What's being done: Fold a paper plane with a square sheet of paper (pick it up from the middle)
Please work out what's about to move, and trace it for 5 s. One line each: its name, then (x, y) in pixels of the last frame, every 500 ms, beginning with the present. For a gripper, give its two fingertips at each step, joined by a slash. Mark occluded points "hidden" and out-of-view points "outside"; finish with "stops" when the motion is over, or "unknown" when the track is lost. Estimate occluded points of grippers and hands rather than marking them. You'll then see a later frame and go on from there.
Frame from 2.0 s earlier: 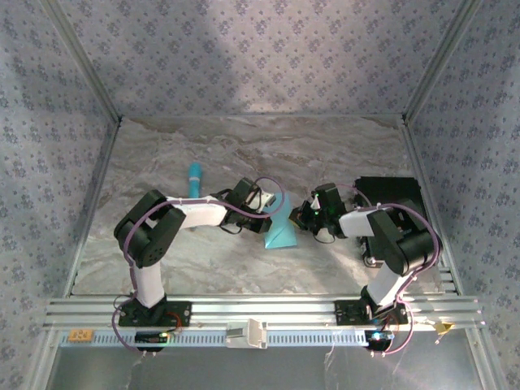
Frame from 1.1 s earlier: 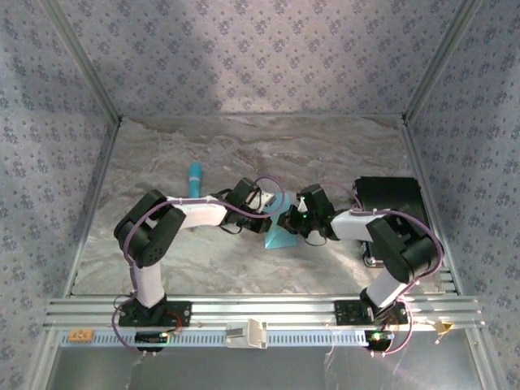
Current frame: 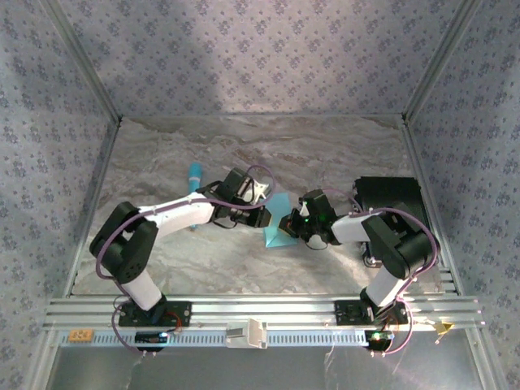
robot's left gripper: (267, 221)/(270, 222) (278, 237)/(278, 238) (275, 243)/(276, 243) (272, 249)/(273, 249) (275, 241)/(275, 241) (276, 239)/(276, 239) (275, 242)/(275, 242) (274, 241)/(274, 241) (273, 242)/(273, 242) (273, 242)/(273, 242) (269, 246)/(269, 246)
robot's right gripper: (279, 227)/(279, 227) (279, 227)/(279, 227) (279, 227)/(279, 227) (279, 227)/(280, 227) (280, 227)/(280, 227) (281, 227)/(281, 227) (280, 224)/(280, 224) (289, 221)/(289, 221) (287, 217)/(287, 217) (282, 227)/(282, 227) (281, 228)/(282, 228)

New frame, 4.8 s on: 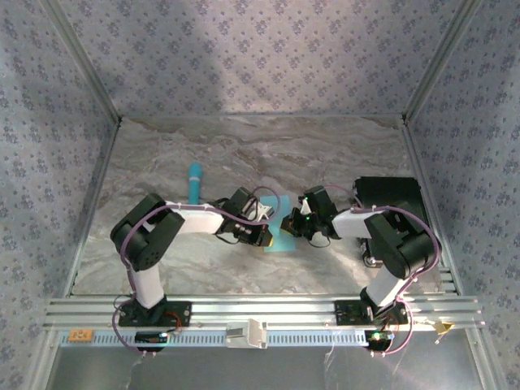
robot's left gripper: (271, 244)/(271, 244) (268, 248)/(268, 248) (268, 248)/(268, 248) (268, 248)/(268, 248) (268, 248)/(268, 248) (268, 248)/(268, 248) (268, 248)/(268, 248) (267, 247)/(268, 247) (274, 225)/(276, 225) (269, 232)/(269, 232) (269, 232)/(269, 232)
robot's right gripper: (281, 227)/(282, 228) (281, 228)/(281, 228) (277, 227)/(278, 227) (273, 237)/(273, 237) (271, 235)/(272, 235) (274, 236)/(274, 236) (286, 223)/(286, 224) (295, 219)/(296, 220) (294, 235)/(296, 237) (289, 241)/(293, 244) (288, 242)/(294, 246)

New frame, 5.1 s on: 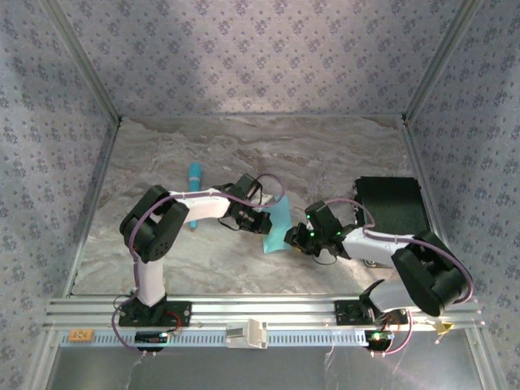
light blue folded paper: (276, 225) (277, 225) (277, 225) (278, 225) (283, 221) (301, 209) (316, 214) (319, 215) (287, 227) (281, 230) (281, 230)
robot's left gripper: (269, 232)/(269, 232) (269, 232)/(269, 232) (269, 232)/(269, 232) (268, 232)/(270, 233) (263, 215)/(269, 216) (243, 196)/(254, 198) (218, 194)/(235, 195) (207, 192)/(231, 193) (184, 190)/(213, 186) (203, 198)/(222, 196) (243, 217)/(253, 215)
robot's right gripper: (286, 240)/(292, 244) (283, 225)/(289, 229) (285, 221)/(289, 224) (287, 220)/(288, 221) (293, 217)/(293, 217) (308, 204)/(309, 204) (318, 208)/(319, 208) (325, 206)/(325, 205) (276, 224)/(278, 223) (269, 225)/(277, 225) (288, 227)/(290, 227)

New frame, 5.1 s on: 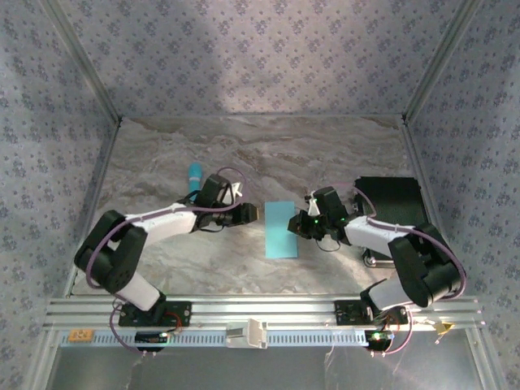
light blue folded paper: (281, 230) (279, 230) (279, 229) (279, 229) (278, 229) (278, 229) (279, 229) (275, 225) (273, 224) stops
robot's left gripper: (247, 218)/(257, 216) (260, 224)/(268, 222) (262, 230)/(269, 227) (262, 230)/(269, 227) (263, 229)/(270, 227) (264, 231)/(271, 228) (265, 229)/(268, 228) (264, 226)/(264, 226) (257, 223)/(257, 223) stops
robot's right gripper: (288, 228)/(289, 228) (286, 233)/(287, 233) (286, 232)/(286, 233) (286, 232)/(286, 233) (286, 232)/(286, 233) (286, 232)/(286, 233) (286, 232)/(287, 233) (284, 228)/(289, 232) (271, 224)/(289, 220) (259, 255)/(272, 237) (256, 252)/(265, 237)

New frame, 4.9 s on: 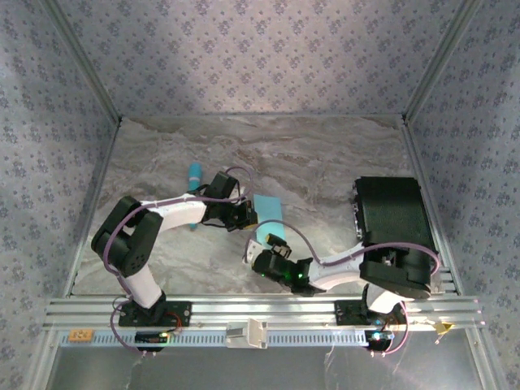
light blue folded paper: (270, 223) (270, 223) (270, 223) (269, 224) (265, 219) (265, 225) (265, 230) stops
robot's left gripper: (258, 224)/(258, 224) (258, 224)/(258, 224) (258, 224)/(258, 224) (256, 224)/(260, 223) (241, 219)/(254, 214) (251, 211)/(257, 209) (259, 217)/(263, 216) stops
robot's right gripper: (258, 255)/(267, 238) (259, 247)/(266, 238) (262, 245)/(265, 241) (264, 244)/(264, 244) (266, 240)/(266, 240) (262, 246)/(263, 246) (256, 246)/(257, 246) (261, 240)/(261, 240) (266, 240)/(266, 240) (269, 238)/(269, 238) (270, 240)/(270, 240)

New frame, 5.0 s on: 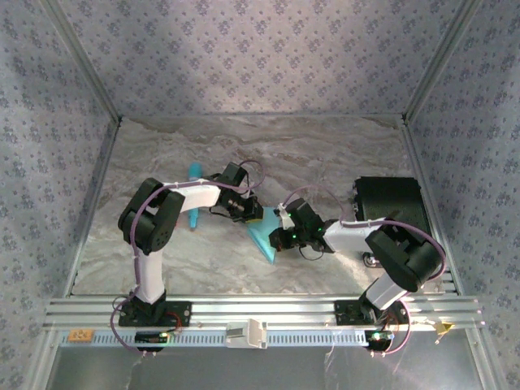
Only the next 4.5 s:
robot's left gripper: (260, 220)/(262, 219) (260, 220)/(262, 219) (260, 220)/(262, 219) (259, 220)/(262, 219) (257, 218)/(263, 217) (253, 219)/(256, 218) (263, 231)/(263, 231) (263, 233)/(263, 233) (265, 232)/(265, 232) (262, 238)/(262, 238)

